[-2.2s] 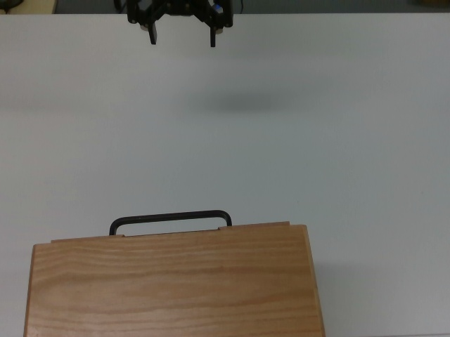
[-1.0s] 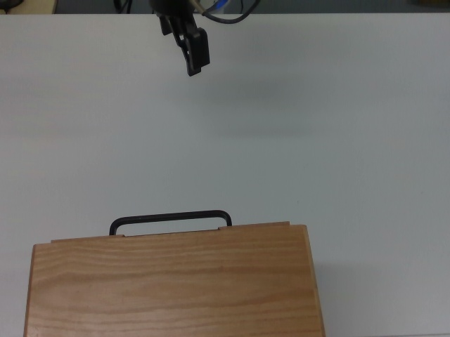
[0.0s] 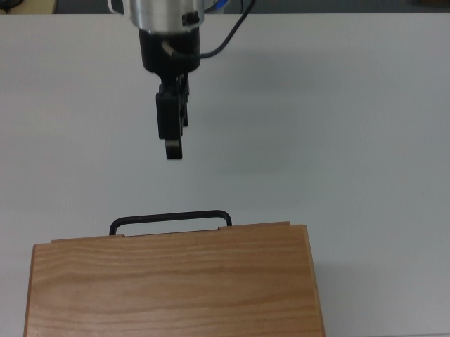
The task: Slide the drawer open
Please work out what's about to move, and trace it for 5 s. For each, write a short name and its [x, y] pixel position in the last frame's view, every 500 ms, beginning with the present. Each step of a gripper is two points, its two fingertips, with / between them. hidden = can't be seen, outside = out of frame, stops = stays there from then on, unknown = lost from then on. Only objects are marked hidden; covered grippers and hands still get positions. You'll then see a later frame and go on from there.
wooden drawer with black handle: [174, 309] [174, 309] [174, 309] [174, 310] [175, 311] [175, 301] [174, 273] [173, 247] [173, 222] [172, 204] [172, 189]
gripper: [181, 126]/[174, 156] [172, 177]/[160, 197] [171, 212]/[161, 229] [174, 225]/[171, 231] [175, 226]/[173, 230] [176, 216]/[174, 220] [178, 186]/[176, 190] [184, 167]/[182, 171] [186, 145]/[185, 150] [184, 122]/[183, 128] [179, 104]/[178, 109]

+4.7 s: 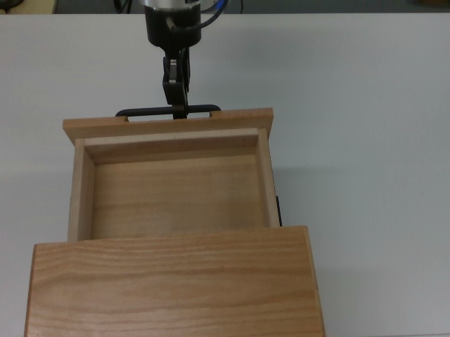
wooden drawer with black handle: [172, 199] [172, 183] [171, 176] stops
gripper: [182, 115]/[181, 121] [176, 97]/[175, 103] [170, 70]/[169, 77] [166, 60]/[166, 66] [162, 28]/[168, 54] outside/[189, 24] outside/[180, 13] [130, 3]/[184, 10] [150, 9]/[203, 10] stops

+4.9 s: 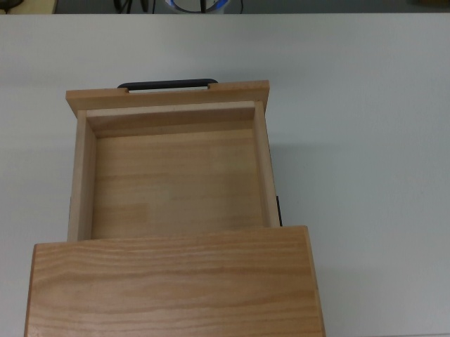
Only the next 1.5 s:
gripper: [149, 8]/[202, 10] [137, 15]/[191, 19] [143, 18]/[197, 21] [144, 18]/[197, 21]

